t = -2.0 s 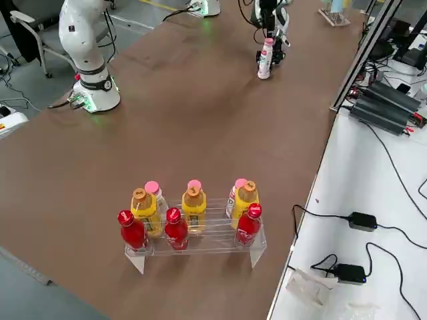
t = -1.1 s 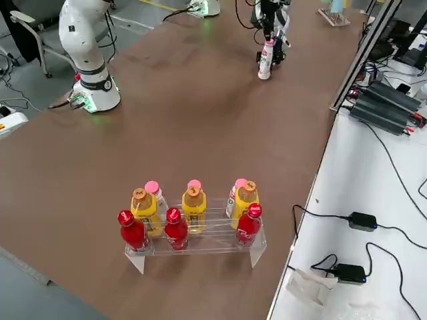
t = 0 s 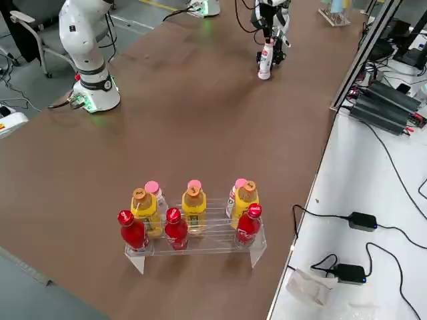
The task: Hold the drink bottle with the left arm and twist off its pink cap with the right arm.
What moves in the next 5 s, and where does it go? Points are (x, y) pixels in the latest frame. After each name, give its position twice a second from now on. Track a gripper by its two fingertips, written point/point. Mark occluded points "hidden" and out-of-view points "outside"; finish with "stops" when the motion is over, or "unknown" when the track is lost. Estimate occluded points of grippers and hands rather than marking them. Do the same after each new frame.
pink bottle cap: (270, 41) (270, 41) (270, 41) (270, 41) (270, 42) (271, 42) (271, 42) (271, 41) (272, 40) (272, 39) (270, 57)
left gripper: (268, 43)/(272, 39) (268, 43)/(272, 39) (269, 43)/(272, 39) (269, 43)/(272, 39) (269, 44)/(272, 39) (268, 44)/(272, 39) (268, 44)/(273, 39) (269, 43)/(273, 38) (270, 42)/(273, 38) (271, 41)/(274, 37) (270, 60)/(272, 55)

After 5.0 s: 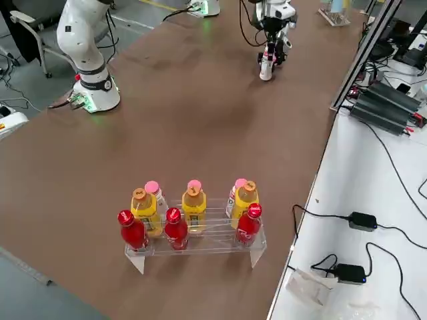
pink bottle cap: (270, 57) (264, 72) (257, 86) (251, 100) stops
left gripper: (270, 60)/(272, 55) (264, 71)/(266, 65) (258, 82)/(260, 76) (252, 93)/(254, 87) (260, 77)/(265, 66) (259, 63)/(265, 52) (259, 49)/(265, 39) (251, 43)/(258, 32) (242, 38)/(250, 27) (233, 34)/(241, 22) (229, 35)/(238, 23)
right gripper: (260, 67)/(274, 69) (260, 67)/(275, 69) (260, 67)/(275, 69) (261, 67)/(276, 69) (261, 67)/(276, 69) (261, 67)/(276, 69) (260, 67)/(276, 69) (260, 67)/(276, 69) (261, 67)/(277, 69) (261, 66)/(277, 68) (269, 60)/(282, 62)

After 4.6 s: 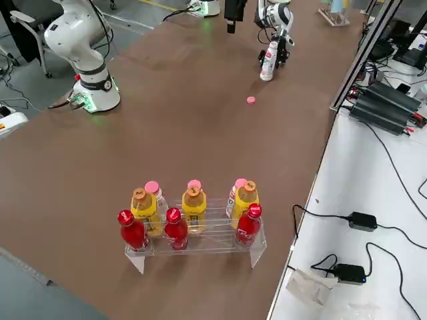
left gripper: (231, 33)/(240, 21) (228, 35)/(237, 23) (225, 38)/(235, 26) (222, 41)/(233, 28) (220, 42)/(232, 29) (219, 44)/(230, 29) (217, 45)/(229, 30) (212, 47)/(225, 31) (207, 48)/(221, 33) stops
right gripper: (261, 66)/(277, 68) (271, 58)/(284, 60) (280, 50)/(290, 52) (290, 43)/(297, 45) outside outside outside outside outside outside outside

